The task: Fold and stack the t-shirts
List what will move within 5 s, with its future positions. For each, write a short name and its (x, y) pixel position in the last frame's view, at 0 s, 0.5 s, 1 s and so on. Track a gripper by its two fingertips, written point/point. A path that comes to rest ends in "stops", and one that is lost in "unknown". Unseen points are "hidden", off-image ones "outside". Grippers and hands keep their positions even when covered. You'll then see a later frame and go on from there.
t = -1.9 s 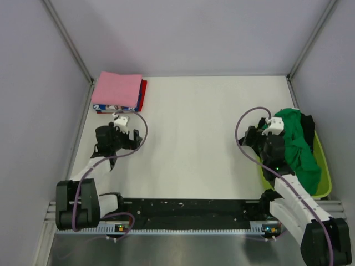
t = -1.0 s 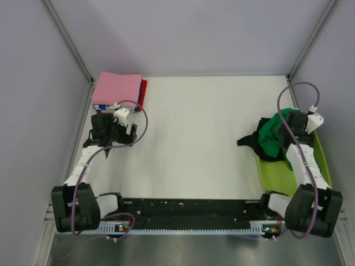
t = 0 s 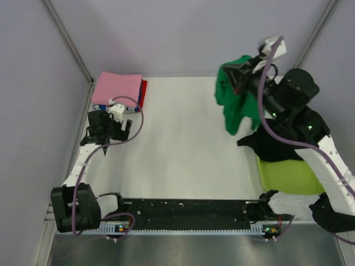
green t-shirt: (242, 95) (148, 144) (181, 146) (188, 147) (188, 146) (184, 135) (202, 145) (208, 149) stops
robot's left gripper: (112, 126)/(129, 132) (84, 124)/(104, 126) (90, 122)/(108, 126) (100, 127)/(117, 131) (101, 130)/(117, 134) (116, 127)/(130, 135) (142, 127)/(152, 141) (145, 143)/(152, 156) (125, 146)/(136, 155) (124, 149)/(135, 157) (132, 148)/(141, 158)
robot's right gripper: (224, 65)/(225, 64) (177, 96)/(177, 96) (203, 120)/(218, 118) (175, 156)/(184, 144) (181, 142)/(182, 142) (184, 100)/(184, 100) (245, 100)/(248, 100) (200, 128)/(213, 119) (172, 163)/(175, 157) (174, 152)/(175, 151) (178, 143)/(178, 143)

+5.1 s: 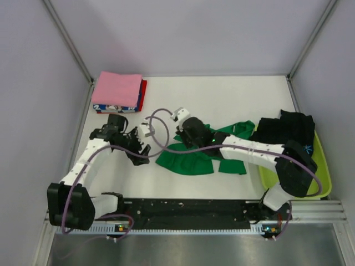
green t-shirt: (207, 149) (210, 149) (213, 144) (216, 112) (201, 125) (187, 139) (187, 138) (187, 138) (187, 135) (192, 124) (204, 110)
robot's left gripper: (142, 150)/(149, 162) (166, 157)/(169, 168) (162, 154)/(162, 154) (117, 102)/(117, 102) (94, 97)/(94, 97) (115, 122)/(115, 122) (120, 127)/(120, 127) (118, 129)/(118, 129) (118, 129)/(118, 129) (107, 109)/(107, 109) (75, 80)/(75, 80)
robot's right gripper: (183, 136)/(183, 136) (214, 121)/(215, 120) (240, 101)/(240, 101) (286, 63)/(287, 63) (282, 52)/(283, 52) (225, 82)/(244, 74) (186, 157)/(192, 142) (194, 190)/(194, 180) (192, 174)/(193, 173) (216, 119)/(217, 118) (285, 75)/(286, 75)

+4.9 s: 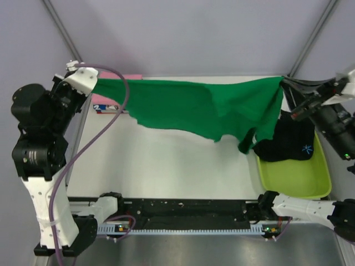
green t-shirt: (206, 107) (187, 129) (184, 148) (184, 152) (184, 152) (184, 152) (185, 154) (185, 159) (185, 163) stops
robot's left gripper: (77, 79)/(77, 79) (86, 73)/(86, 73) (127, 96)/(127, 96) (135, 103)/(135, 103) (135, 104)/(135, 104) (135, 103)/(135, 103) (130, 108)/(130, 108) (128, 131)/(128, 131) (124, 141)/(124, 141) (121, 143)/(122, 149) (131, 119)/(133, 122)
robot's right gripper: (280, 76)/(281, 75) (273, 72)/(274, 71) (228, 98)/(228, 97) (225, 93)/(236, 89) (220, 106)/(228, 106) (222, 114)/(223, 115) (238, 109)/(239, 109) (238, 136)/(238, 136) (235, 153)/(236, 153) (231, 161)/(240, 162) (227, 126)/(232, 127)

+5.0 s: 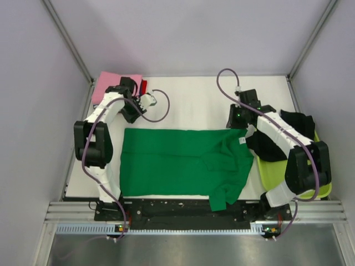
green t-shirt: (185, 163) (185, 163) (184, 162) (184, 162) (187, 149) stops
robot's left gripper: (132, 120)/(134, 122) (130, 131)/(132, 133) (127, 127)/(132, 133) (130, 128)/(132, 131) (129, 123)/(129, 123) (137, 118)/(141, 124) (201, 147)/(199, 154) (210, 151)/(209, 158) (210, 152)/(210, 153) (210, 147)/(210, 147) (210, 147)/(210, 147)
robot's right gripper: (227, 126)/(230, 127) (238, 144)/(238, 144) (240, 123)/(246, 124) (241, 131)/(242, 131) (239, 117)/(240, 117) (240, 117)/(250, 118) (233, 148)/(241, 151) (229, 145)/(235, 148) (231, 148)/(232, 149) (234, 151)/(236, 152) (232, 152)/(233, 152)

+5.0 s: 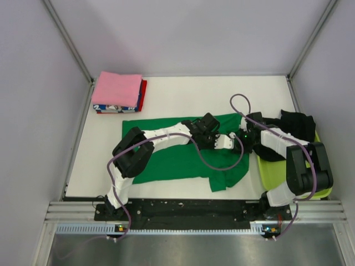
green t-shirt: (186, 149) (186, 149) (188, 151) (188, 152) (189, 151) (192, 146) (192, 146) (191, 145) (190, 142) (191, 135) (190, 134)
robot's left gripper: (210, 147)/(210, 147) (208, 149)/(208, 149) (205, 151)/(205, 151) (203, 152)/(202, 158) (167, 133)/(169, 140) (148, 139)/(151, 148) (135, 180)/(137, 190) (135, 181)/(136, 182) (134, 166)/(134, 166) (133, 151)/(133, 151) (132, 147)/(132, 147)
robot's right gripper: (233, 152)/(233, 152) (239, 151)/(240, 151) (237, 164)/(238, 164) (238, 144)/(241, 145) (238, 127)/(239, 127) (232, 114)/(241, 113) (233, 173)/(236, 160) (237, 181)/(235, 170) (237, 166)/(236, 165) (234, 132)/(235, 132) (231, 132)/(231, 131)

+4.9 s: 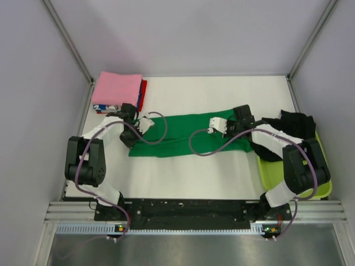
robot's left gripper: (132, 148)/(132, 148) (124, 135)/(127, 137) (136, 129)/(140, 133) (167, 122)/(170, 128) (161, 131)/(165, 136) (161, 130)/(165, 136) (206, 109)/(210, 113) (213, 118)/(216, 120) (215, 122)/(215, 122) (212, 116)/(212, 116) (207, 114)/(211, 118)
robot's right gripper: (231, 131)/(231, 131) (230, 125)/(234, 117) (236, 110)/(245, 108) (216, 133)/(223, 129) (229, 122)/(230, 122) (233, 116)/(242, 112) (235, 114)/(241, 115) (233, 118)/(238, 119) (234, 119)/(234, 119) (238, 116)/(238, 116) (237, 116)/(238, 116)

